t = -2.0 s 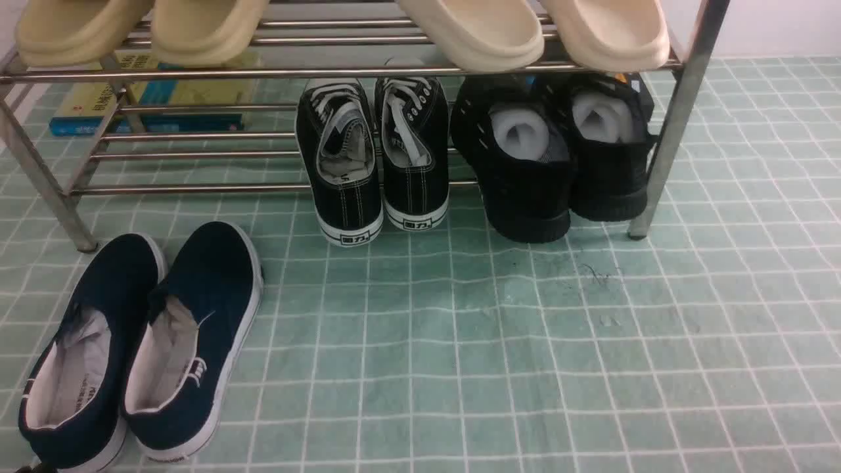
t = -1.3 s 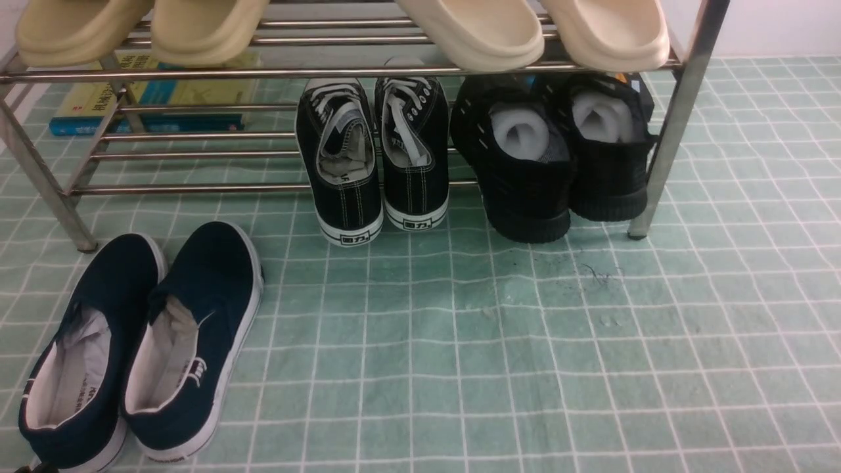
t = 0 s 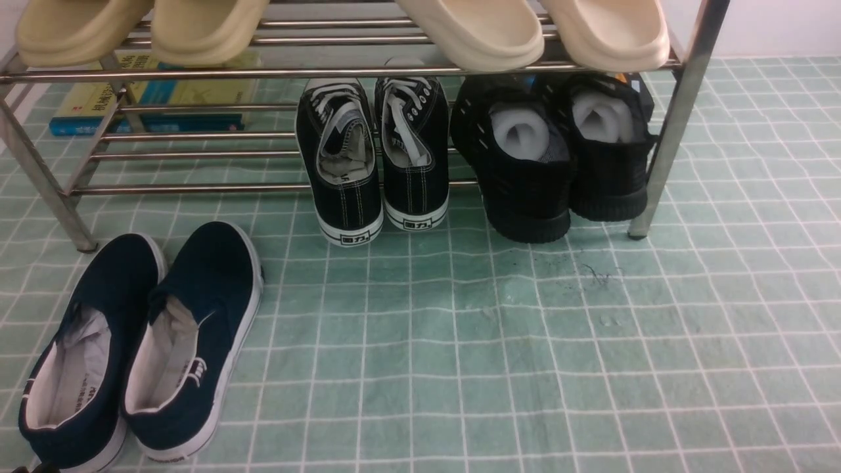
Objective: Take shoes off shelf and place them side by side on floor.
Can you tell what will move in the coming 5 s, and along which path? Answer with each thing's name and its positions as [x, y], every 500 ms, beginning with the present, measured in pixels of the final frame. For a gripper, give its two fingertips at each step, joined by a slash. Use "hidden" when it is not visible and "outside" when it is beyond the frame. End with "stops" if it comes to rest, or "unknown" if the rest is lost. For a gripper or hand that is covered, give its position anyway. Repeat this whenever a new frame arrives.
black knit sneaker: [514, 156] [514, 156] [514, 156] [514, 156] [514, 156] [514, 156] [514, 158] [521, 174] [548, 218] [588, 285] [573, 288]
robot's right gripper: outside outside outside [631, 417]/[633, 417] [523, 208]/[559, 183] [480, 163]/[524, 136] [477, 185]/[520, 163] [504, 192]/[513, 188] [549, 211]/[552, 209] [589, 250]/[592, 249] [581, 266]/[583, 264]

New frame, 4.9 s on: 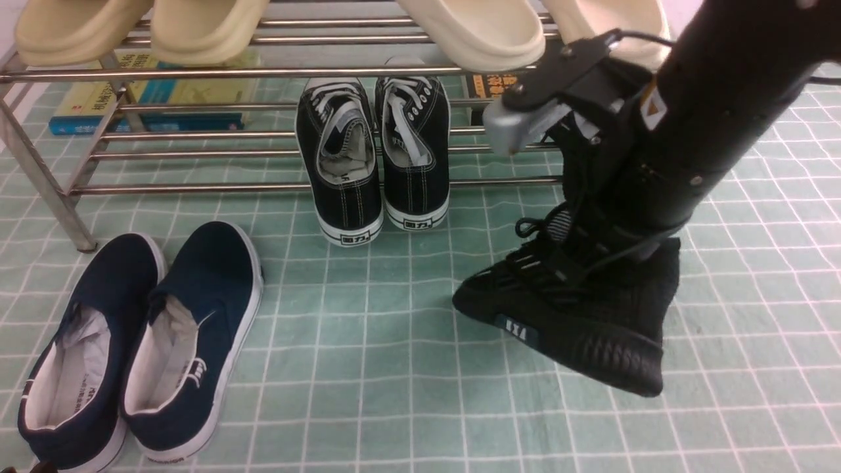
black knit sneaker: [574, 301] [570, 236] [529, 297] [502, 337] [495, 348] stops
black knit sneaker: [597, 142] [597, 142] [597, 142] [597, 142] [597, 142] [597, 142] [597, 142] [597, 142] [597, 146] [598, 155] [593, 195]
robot's right gripper: [584, 268]/[586, 266] [574, 206]/[577, 204] [512, 297]/[515, 295] [479, 328]/[485, 325] [491, 310]/[518, 293] [585, 194]/[587, 193] [574, 166]/[611, 146] [569, 175]/[609, 142] [563, 166]/[600, 131] [578, 172]/[581, 169] [598, 199]/[601, 197]

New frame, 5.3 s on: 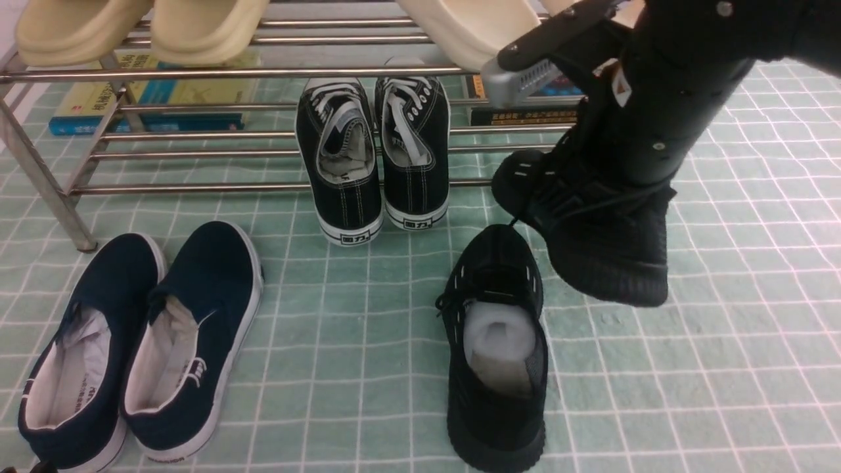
black knit sneaker: [589, 223] [624, 258] [659, 292] [656, 304] [627, 300] [628, 309] [620, 327] [607, 339] [599, 344] stops
robot's right gripper: [592, 212]/[595, 210] [680, 277]/[684, 275] [679, 296]/[682, 294] [667, 293]/[670, 291] [624, 299]/[628, 296] [629, 316]/[633, 314] [615, 353]/[620, 350] [570, 377]/[584, 370] [541, 302]/[575, 282] [745, 194]/[745, 194] [826, 301]/[827, 301]

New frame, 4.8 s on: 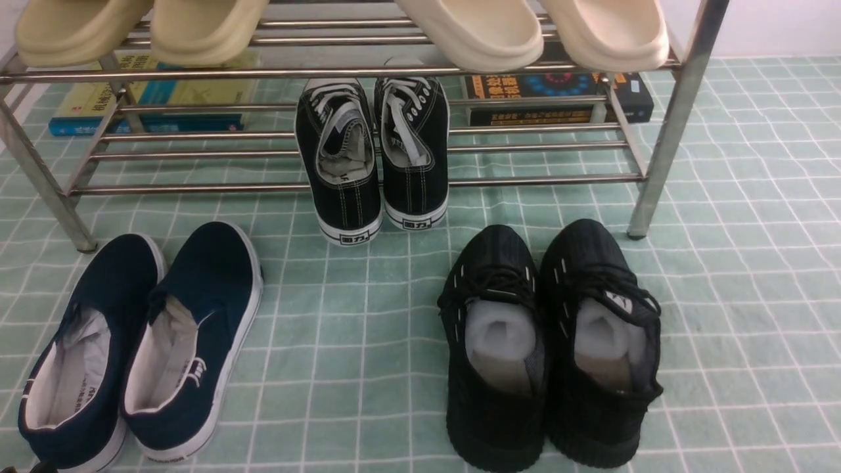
robot's right gripper: outside [777, 324]/[778, 323] [778, 322]/[779, 320] [774, 350]/[778, 347] outside outside outside outside stops

